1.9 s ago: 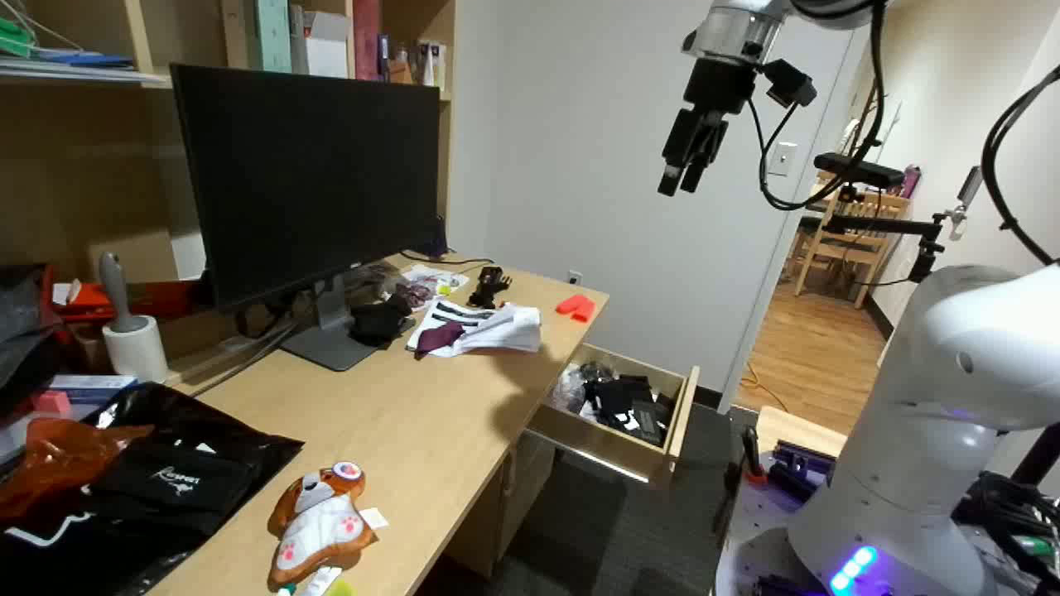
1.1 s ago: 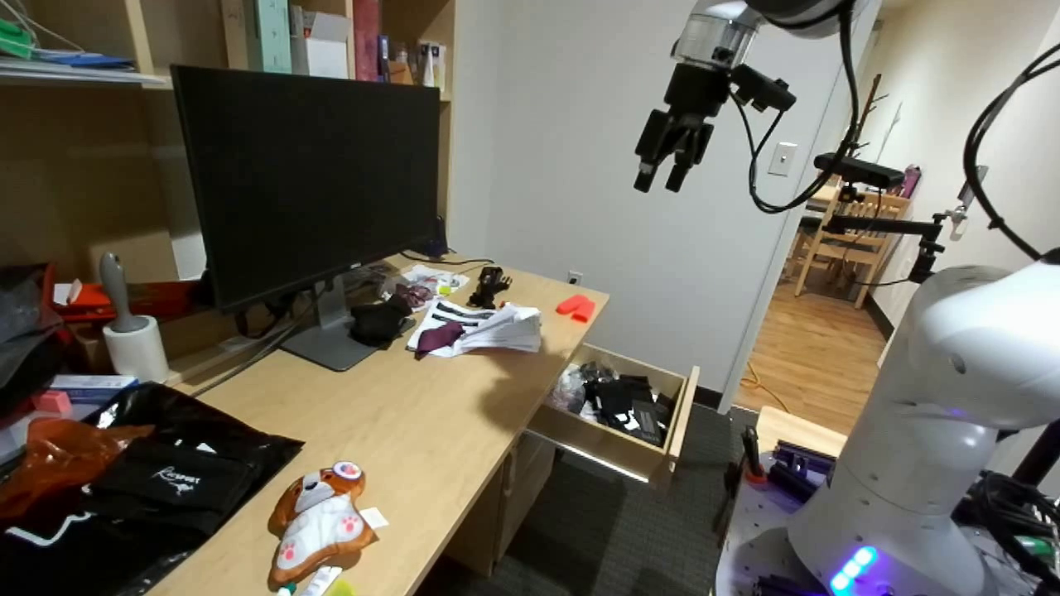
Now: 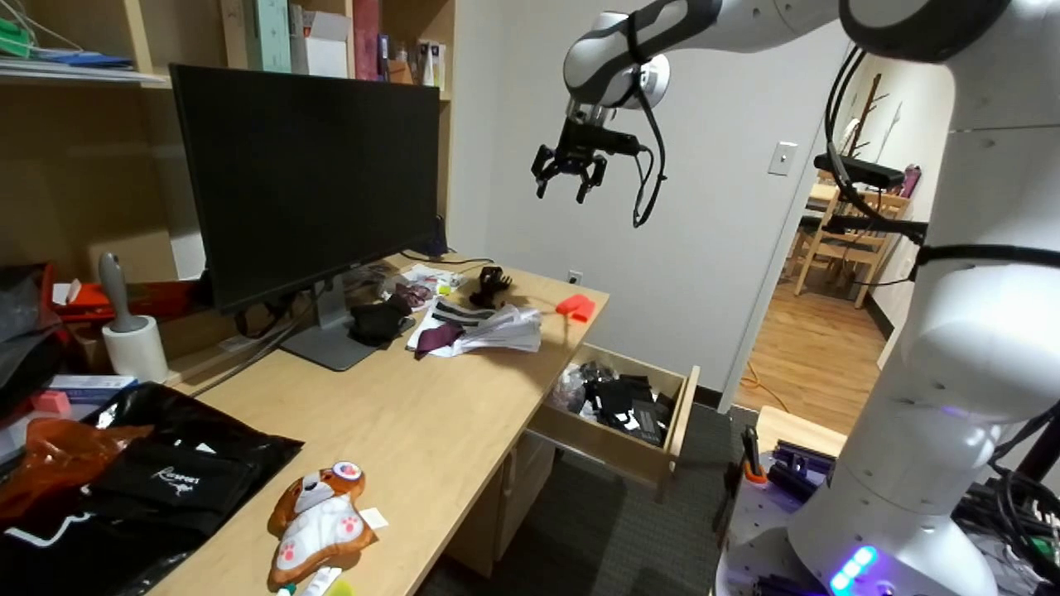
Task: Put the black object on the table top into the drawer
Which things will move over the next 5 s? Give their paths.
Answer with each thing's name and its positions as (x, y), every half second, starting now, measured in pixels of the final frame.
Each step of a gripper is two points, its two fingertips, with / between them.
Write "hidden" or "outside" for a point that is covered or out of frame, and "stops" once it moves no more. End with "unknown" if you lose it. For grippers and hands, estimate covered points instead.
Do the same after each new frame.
gripper: (578, 201)/(541, 197) (569, 215)/(532, 210) (538, 252)/(503, 247) (535, 273)/(503, 268) (532, 280)/(499, 275) (519, 306)/(489, 297) (518, 297)/(488, 288) (506, 285)/(477, 274) (497, 299)/(467, 288) (497, 306)/(478, 299) (493, 303)/(489, 301)

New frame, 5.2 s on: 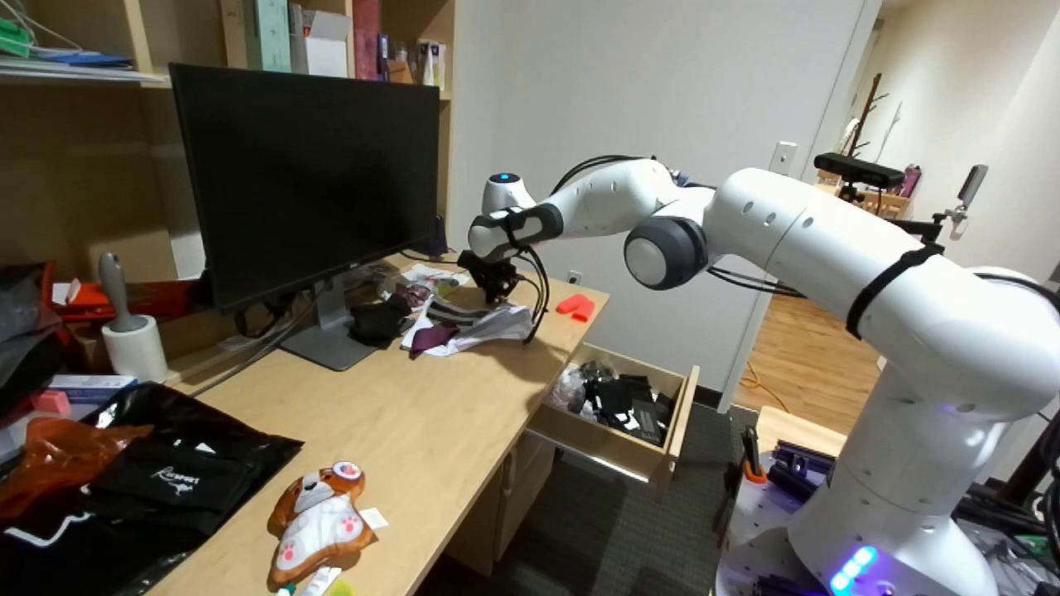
black strap: (495, 286) (511, 263) (559, 232) (551, 252) (542, 272) (552, 277) (562, 281) (576, 289) (591, 300) (599, 314) (623, 354)
gripper: (494, 301)/(490, 299) (502, 260)/(498, 258) (545, 208)/(540, 207) (550, 233)/(545, 234) (545, 265)/(539, 267) (550, 272)/(546, 274) (592, 281)/(588, 284) (616, 285)/(613, 288) (629, 293)/(626, 296) (642, 313)/(639, 315) (670, 348)/(668, 351)

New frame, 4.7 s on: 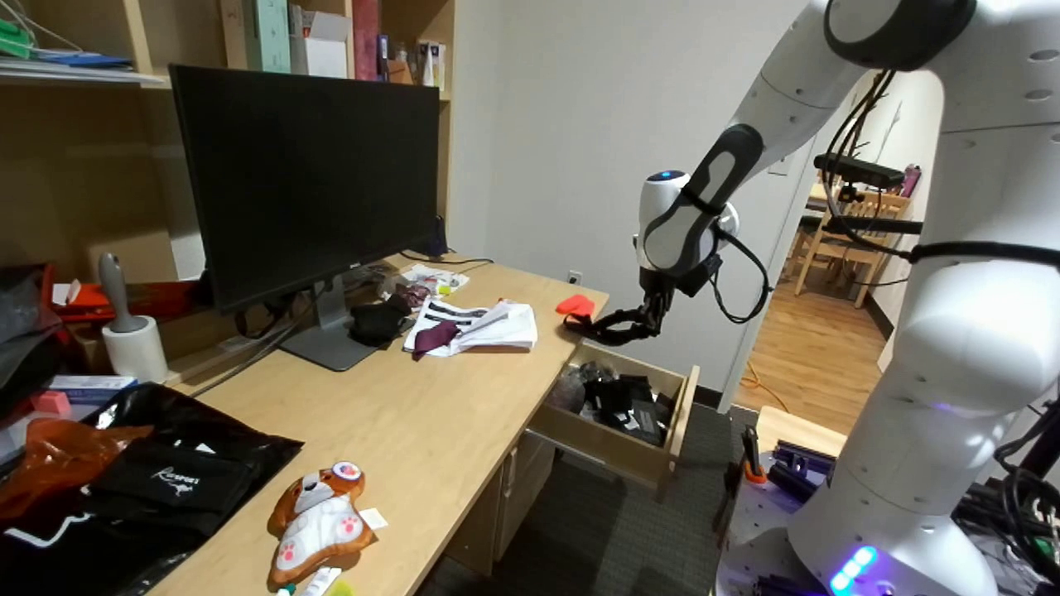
black strap: (611, 328) (633, 374) (638, 374) (629, 370) (615, 377) (612, 381) stops
gripper: (654, 331)/(652, 334) (683, 361)/(681, 365) (695, 368)/(692, 371) (677, 344)/(673, 346) (639, 360)/(636, 362) (627, 383)/(617, 391) (641, 359)/(623, 378) (650, 332)/(641, 357) (603, 313)/(596, 342) (604, 329)/(597, 357) (595, 362)/(593, 386)

